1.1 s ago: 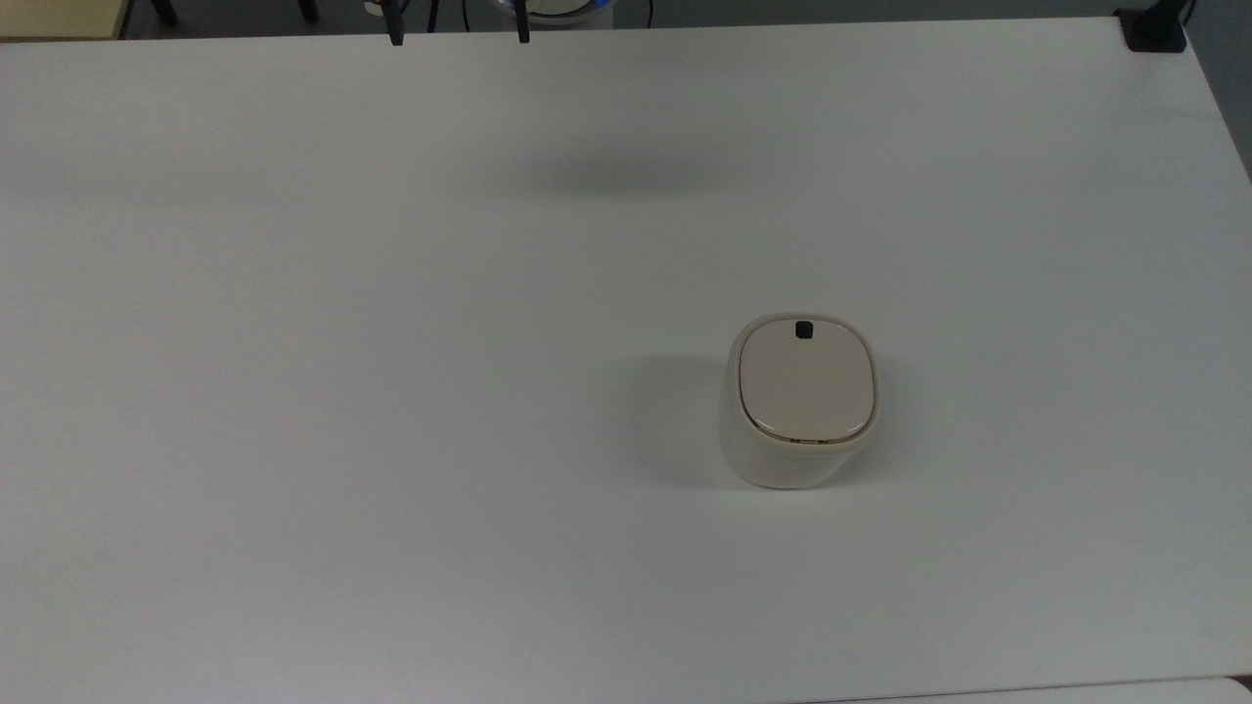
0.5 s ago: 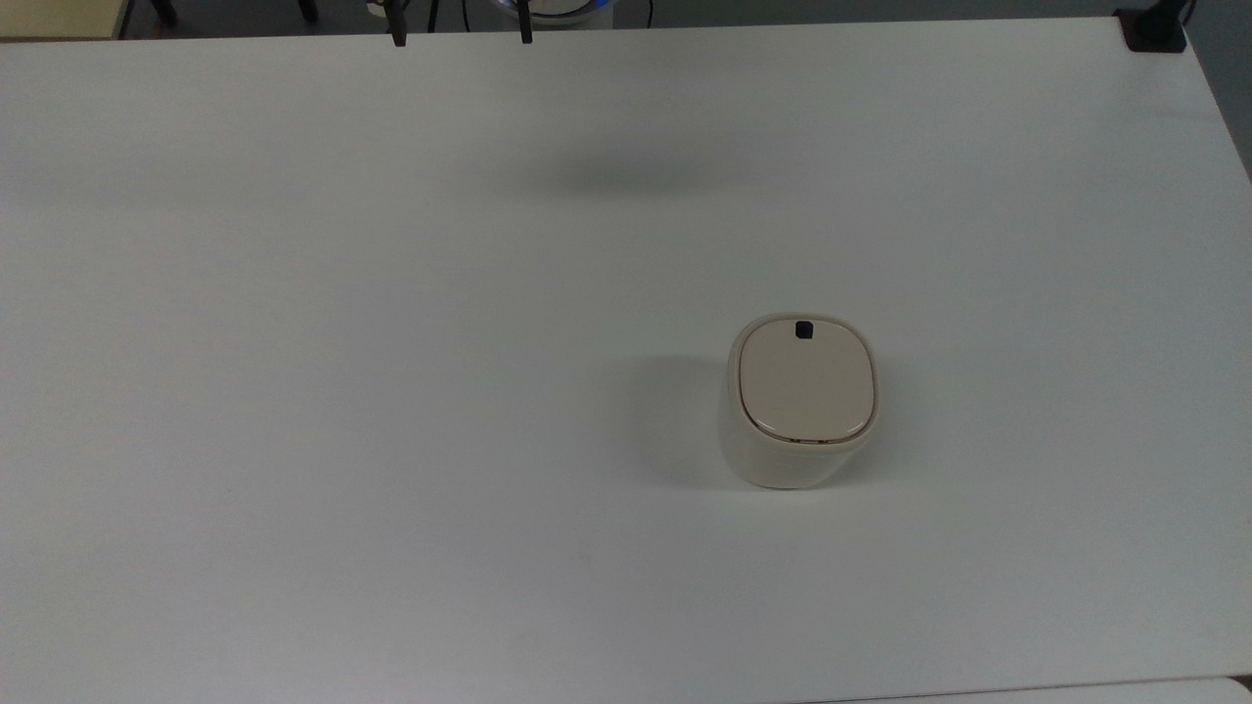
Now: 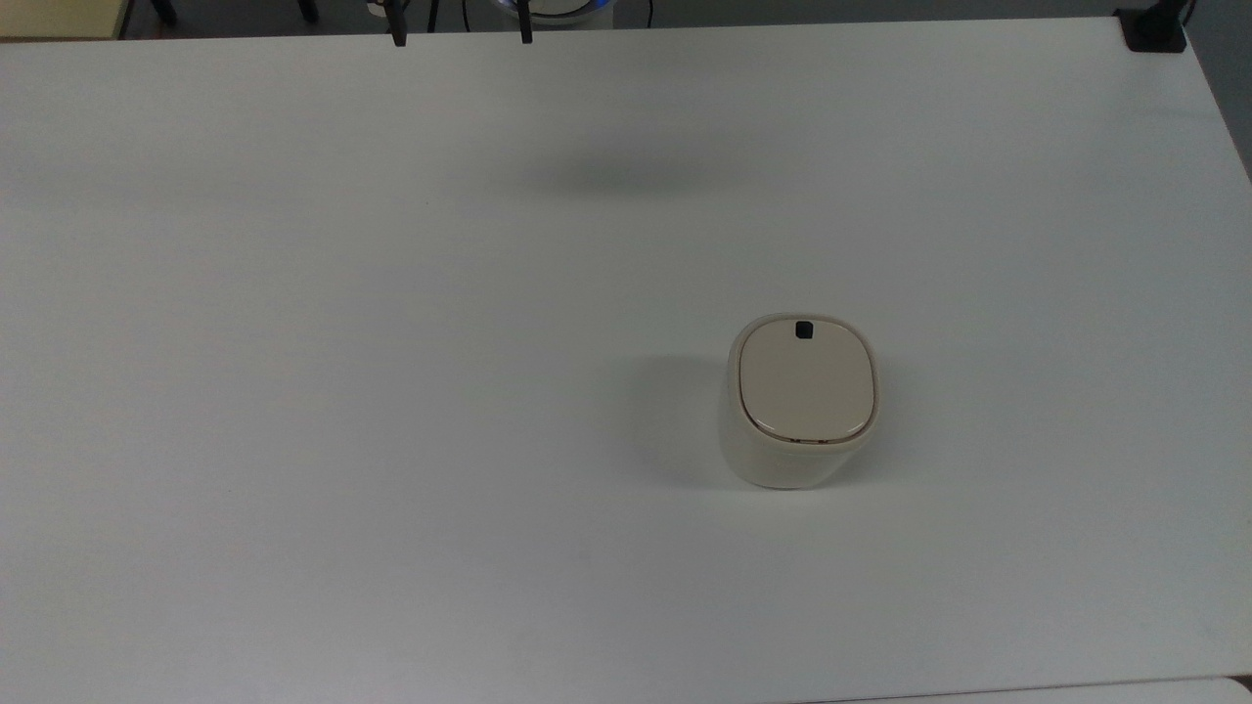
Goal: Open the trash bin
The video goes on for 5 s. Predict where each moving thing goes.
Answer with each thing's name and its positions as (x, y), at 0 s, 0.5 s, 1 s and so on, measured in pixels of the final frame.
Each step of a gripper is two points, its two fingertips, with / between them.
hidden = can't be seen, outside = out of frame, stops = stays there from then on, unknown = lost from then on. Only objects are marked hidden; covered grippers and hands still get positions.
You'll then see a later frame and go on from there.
gripper: (407, 41)/(522, 39) (407, 46)/(521, 38) (478, 85)/(581, 77) (633, 176)/(665, 182) (731, 266)/(732, 266) (789, 326)/(790, 327) (812, 342)/(813, 343) (818, 344)/(818, 344) (755, 236)/(756, 237) (635, 52)/(648, 56) (489, 4)/(580, 15)

